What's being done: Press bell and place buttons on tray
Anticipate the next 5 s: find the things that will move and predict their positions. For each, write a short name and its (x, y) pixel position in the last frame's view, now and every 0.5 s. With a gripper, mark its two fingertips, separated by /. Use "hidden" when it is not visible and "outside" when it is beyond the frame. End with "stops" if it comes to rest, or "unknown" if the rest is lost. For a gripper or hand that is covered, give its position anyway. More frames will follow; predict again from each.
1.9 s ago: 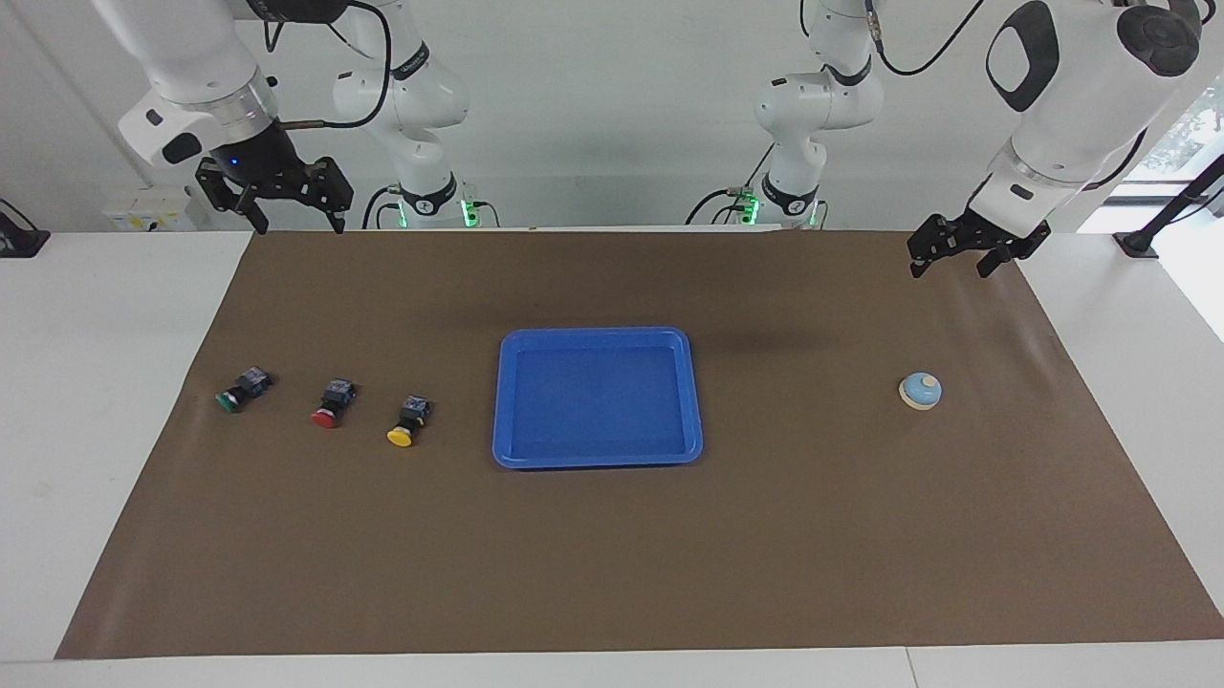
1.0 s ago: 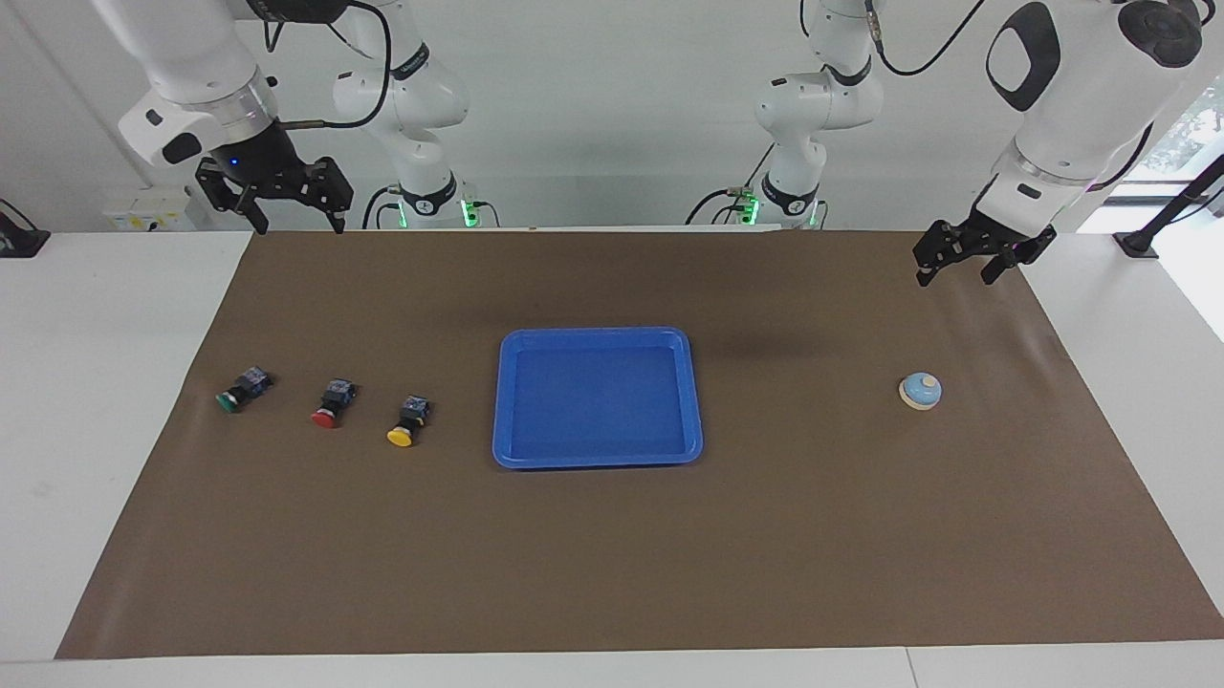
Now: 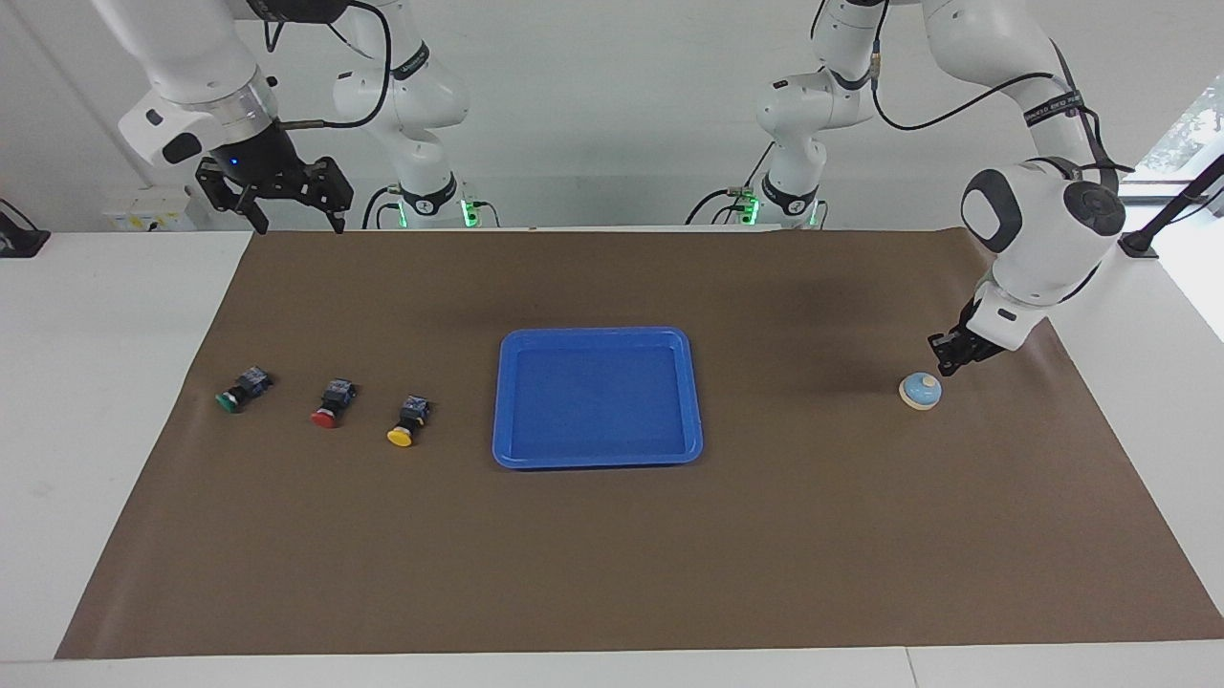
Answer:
robot's left gripper: (951, 370)/(952, 369) (942, 381)/(942, 381) (932, 386)/(947, 384) (934, 339)/(993, 337) (939, 294)/(1000, 292) (923, 282)/(985, 282) stops
robot's right gripper: (265, 227)/(337, 227) (265, 227)/(337, 227) (265, 227)/(337, 227) (265, 227)/(337, 227) (265, 227)/(337, 227) (247, 226)/(318, 228) (280, 252)/(349, 252) (362, 342)/(421, 344) (383, 402)/(437, 404) (390, 421)/(441, 423) (404, 421)/(426, 423)

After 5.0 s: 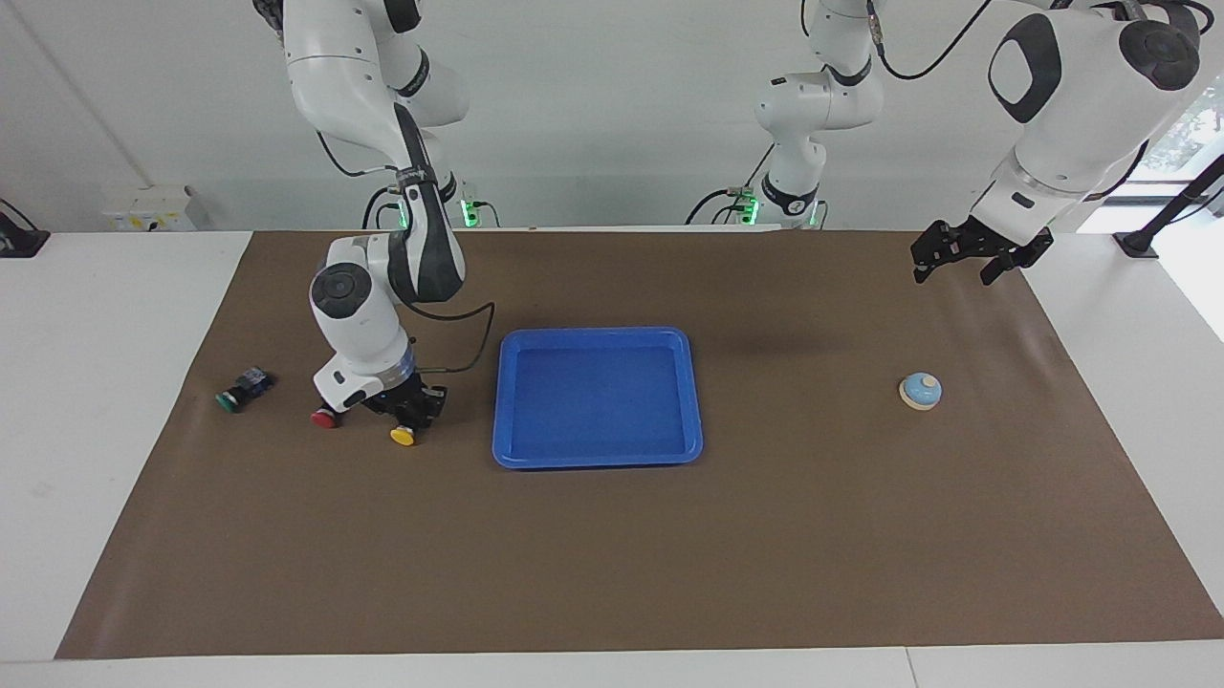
yellow push button: (407, 420) (426, 408) (503, 400) (540, 397) stops
red push button: (333, 403) (333, 403) (333, 403) (333, 403) (333, 403) (333, 403) (333, 403) (333, 403) (333, 405) (362, 401) (440, 387)
robot's right gripper: (404, 421)/(426, 423) (421, 405)/(445, 405) (531, 385)/(553, 383) (534, 399)/(555, 397) (528, 397)/(558, 397) (440, 372)/(497, 375) (306, 379)/(360, 385) (299, 397)/(349, 403) (313, 399)/(353, 404) (337, 400)/(359, 402) (434, 381)/(459, 381)

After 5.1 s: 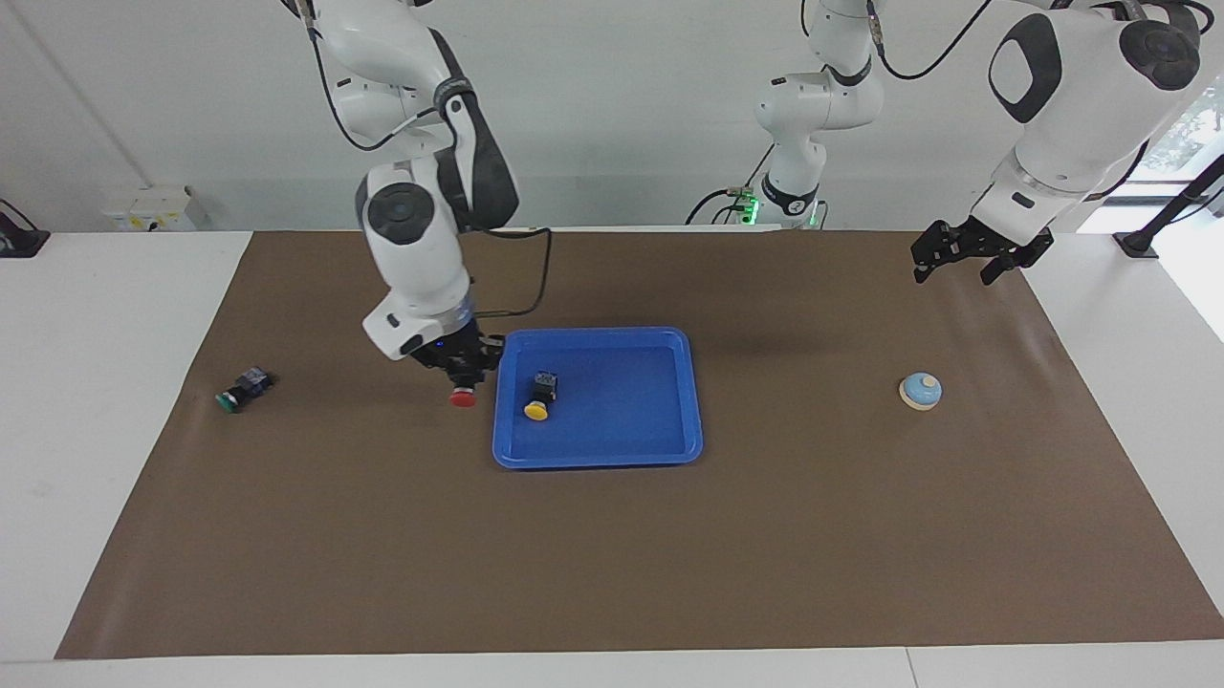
red push button: (463, 382) (586, 390) (589, 407) stops
green push button: (243, 390) (243, 390) (243, 390) (243, 390) (243, 390) (243, 390) (243, 390) (243, 390) (243, 389) (244, 383) (301, 369)
robot's right gripper: (458, 376)/(483, 377) (579, 382)/(602, 384) (579, 404)/(602, 406) (558, 389)/(603, 398) (383, 362)/(441, 375) (217, 374)/(271, 385) (228, 371)/(274, 387) (218, 361)/(257, 383) (231, 374)/(265, 395) (248, 377)/(266, 386) (278, 348)/(303, 356)

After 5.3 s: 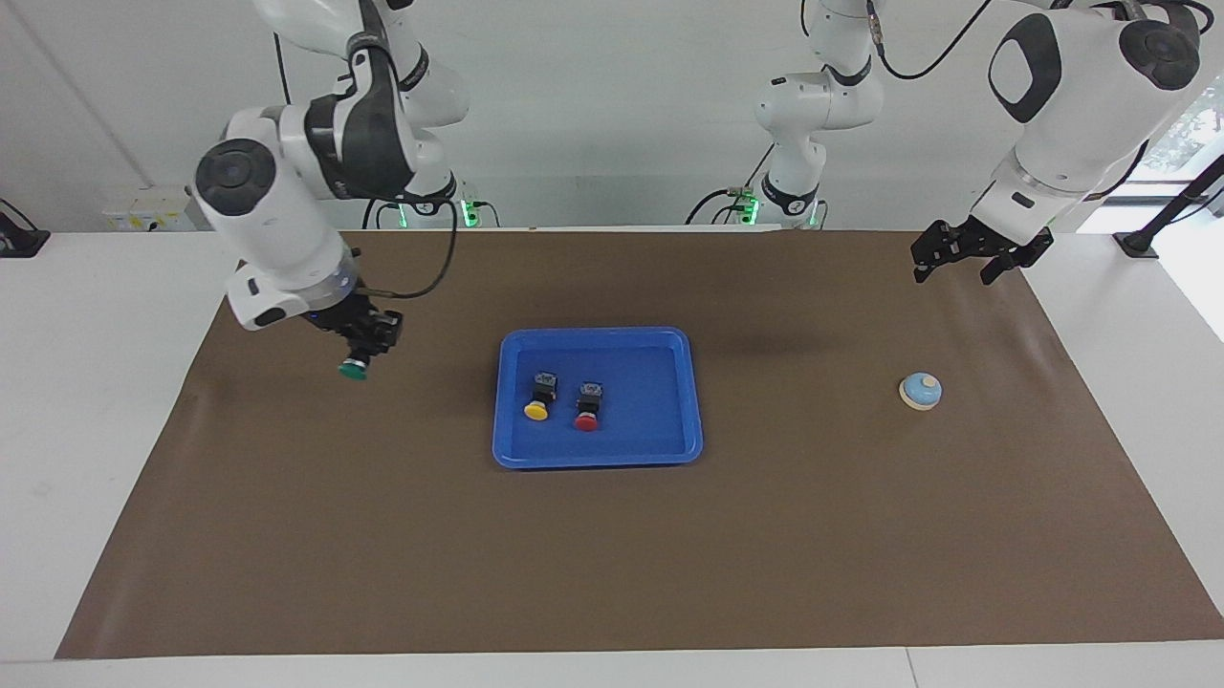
green push button: (358, 357) (596, 345) (631, 392) (635, 399) stops
robot's left gripper: (925, 276)/(987, 276) (925, 276)/(987, 276) (925, 276)/(987, 276) (925, 276)/(987, 276) (925, 276)/(987, 276) (925, 276)/(987, 276) (925, 276)/(987, 276) (938, 284)/(980, 283) (967, 303)/(968, 303) (952, 345)/(952, 345) (960, 366)/(960, 366)
robot's right gripper: (365, 341)/(390, 347) (595, 336)/(619, 340) (623, 388)/(646, 392) (628, 400)/(650, 400) (622, 398)/(658, 399) (527, 378)/(584, 384) (341, 352)/(405, 345) (290, 262)/(357, 256) (288, 246)/(357, 242) (274, 237)/(345, 234) (263, 233)/(335, 230)

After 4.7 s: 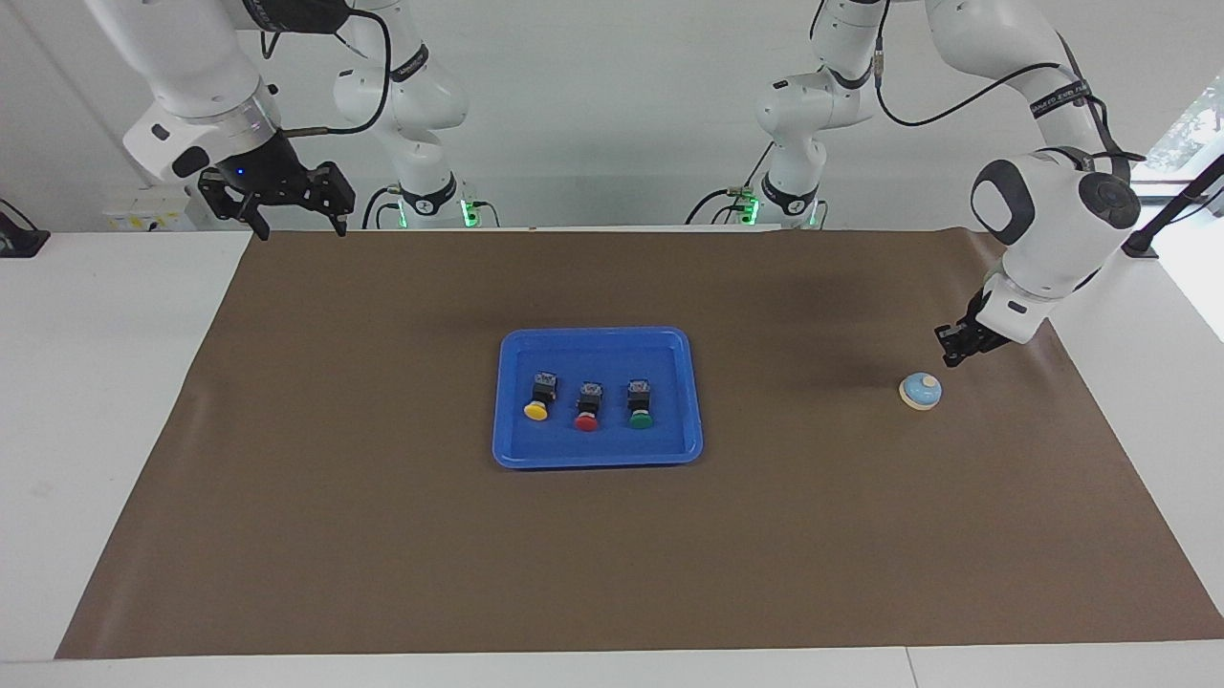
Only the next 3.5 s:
robot's left gripper: (957, 361)/(957, 361) (948, 370)/(949, 370) (937, 380)/(938, 380) (948, 367)/(949, 367) (945, 304)/(982, 301) (922, 253)/(980, 249) (925, 264)/(984, 260) (927, 270)/(987, 267)

